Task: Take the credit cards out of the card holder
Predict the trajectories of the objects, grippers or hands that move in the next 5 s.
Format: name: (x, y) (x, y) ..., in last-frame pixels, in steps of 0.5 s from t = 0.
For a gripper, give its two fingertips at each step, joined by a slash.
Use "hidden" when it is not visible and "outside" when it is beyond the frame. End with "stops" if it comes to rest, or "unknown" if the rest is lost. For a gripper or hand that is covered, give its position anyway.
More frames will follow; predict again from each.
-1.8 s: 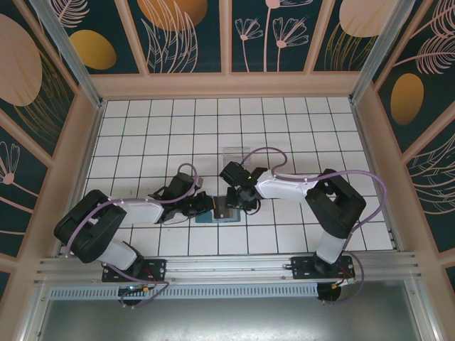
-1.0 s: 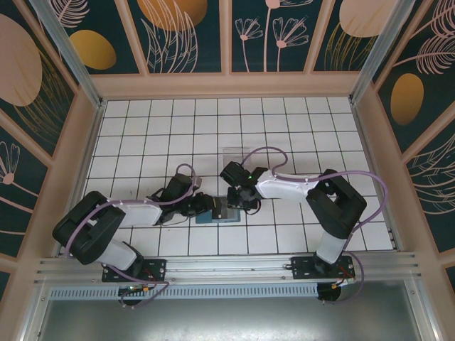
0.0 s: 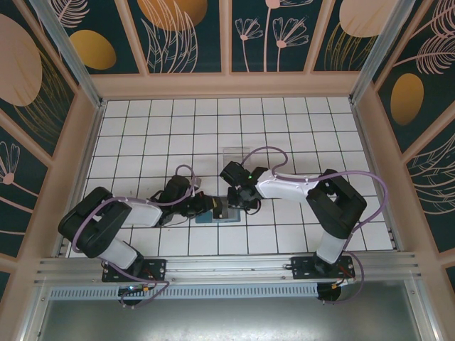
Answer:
black credit card: (220, 207) (214, 205) (208, 197) (210, 183) (220, 170) (231, 155) (237, 152) (235, 159) stops
robot's left gripper: (216, 207)/(217, 206) (212, 203)/(212, 203) (207, 194)/(207, 194) (208, 181)/(208, 181) (214, 156)/(215, 156) (231, 139)/(232, 139) (245, 150)/(245, 150) (241, 158)/(241, 159) (241, 164)/(241, 164) (241, 155)/(242, 161) (241, 150)/(242, 157)
robot's right gripper: (231, 200)/(236, 200) (231, 199)/(236, 200) (231, 198)/(236, 198) (229, 182)/(235, 183) (243, 165)/(250, 166) (261, 158)/(269, 159) (265, 162)/(273, 163) (267, 164)/(274, 165) stops

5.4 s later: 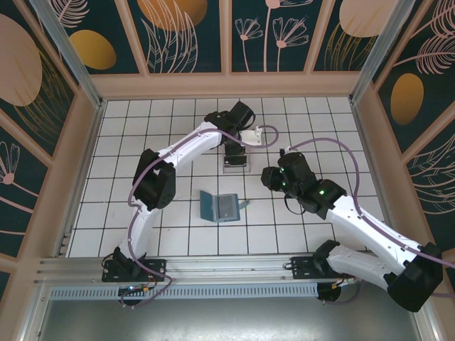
robot's left gripper: (241, 144)/(242, 151) (241, 149)/(242, 156) (242, 151)/(243, 159) (243, 152)/(244, 160) (237, 139)/(242, 146) (223, 152)/(231, 154) (223, 178)/(230, 179) (227, 200)/(235, 201) (235, 205)/(243, 205) (233, 209)/(240, 210) (231, 209)/(239, 210)
robot's right gripper: (266, 166)/(274, 167) (265, 166)/(273, 167) (265, 166)/(273, 167) (265, 166)/(273, 168) (253, 172)/(262, 174) (245, 187)/(252, 188) (248, 196)/(249, 197) (243, 199)/(248, 201) (251, 191)/(258, 193) stops

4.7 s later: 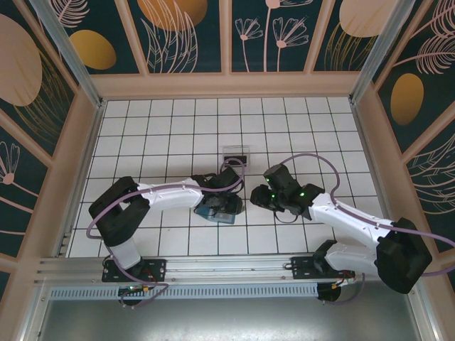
robot's left gripper: (232, 210)/(240, 211) (228, 208)/(237, 209) (221, 207)/(230, 208) (215, 204)/(225, 206) (209, 201)/(219, 203) (204, 198)/(214, 201) (190, 206)/(200, 208) (194, 203)/(203, 204) (214, 190)/(222, 190) (217, 200)/(222, 199) (217, 202)/(222, 200)
robot's right gripper: (252, 191)/(259, 193) (252, 191)/(259, 193) (252, 191)/(259, 193) (252, 191)/(259, 193) (252, 191)/(259, 194) (243, 192)/(252, 195) (234, 200)/(241, 201) (241, 197)/(242, 197) (240, 190)/(246, 191) (231, 185)/(237, 186) (230, 193)/(236, 194)

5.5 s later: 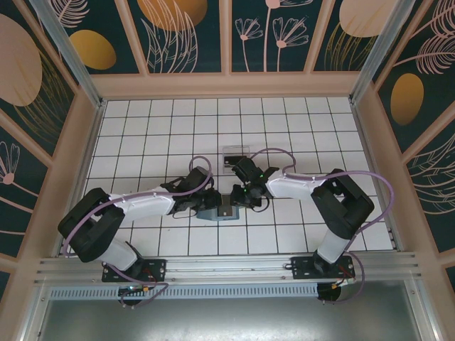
robot's left gripper: (217, 203)/(222, 202) (217, 206)/(221, 205) (216, 206)/(219, 205) (215, 199)/(218, 198) (216, 199)/(219, 198) (215, 202)/(218, 201) (214, 205)/(217, 204) (215, 206)/(219, 204) (216, 206)/(218, 205) (216, 205)/(217, 205) (212, 206)/(212, 206)

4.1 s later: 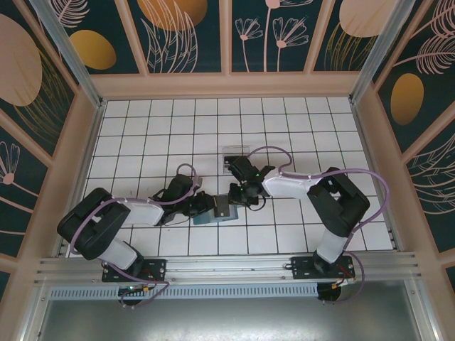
dark gray credit card: (221, 207) (221, 206) (220, 206) (219, 206) (219, 205) (218, 200) (217, 190) (216, 181) (223, 169) (232, 155) (235, 156)
robot's left gripper: (216, 206)/(218, 205) (216, 205)/(217, 205) (212, 206)/(212, 206) (215, 205)/(215, 204) (216, 203)/(216, 203) (210, 203)/(210, 203) (205, 194)/(205, 194) (209, 181)/(210, 181) (226, 163)/(226, 163) (239, 149)/(239, 149) (241, 151)/(241, 151)
robot's right gripper: (230, 196)/(234, 196) (230, 196)/(235, 196) (229, 195)/(235, 196) (226, 196)/(237, 197) (229, 197)/(236, 197) (230, 197)/(236, 197) (230, 196)/(236, 197) (234, 190)/(240, 190) (250, 173)/(256, 174) (263, 174)/(269, 175) (266, 177)/(273, 178)

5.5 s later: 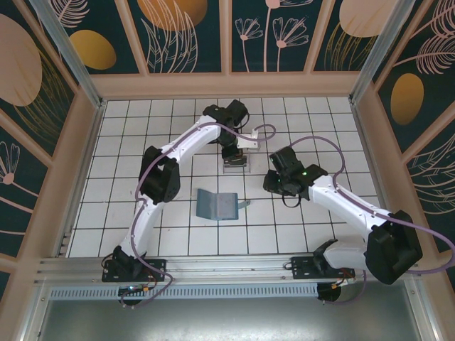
robot's left gripper: (240, 158)/(240, 158) (238, 162)/(238, 163) (238, 154)/(239, 161) (238, 144)/(241, 151) (224, 146)/(231, 151) (219, 151)/(227, 152) (226, 168)/(233, 169) (225, 193)/(231, 193) (225, 206)/(232, 206) stops
robot's right gripper: (268, 177)/(274, 178) (268, 178)/(274, 179) (268, 178)/(274, 179) (262, 177)/(268, 179) (250, 187)/(258, 189) (244, 194)/(250, 195) (239, 201)/(241, 201) (237, 197)/(245, 198) (244, 190)/(253, 192) stops

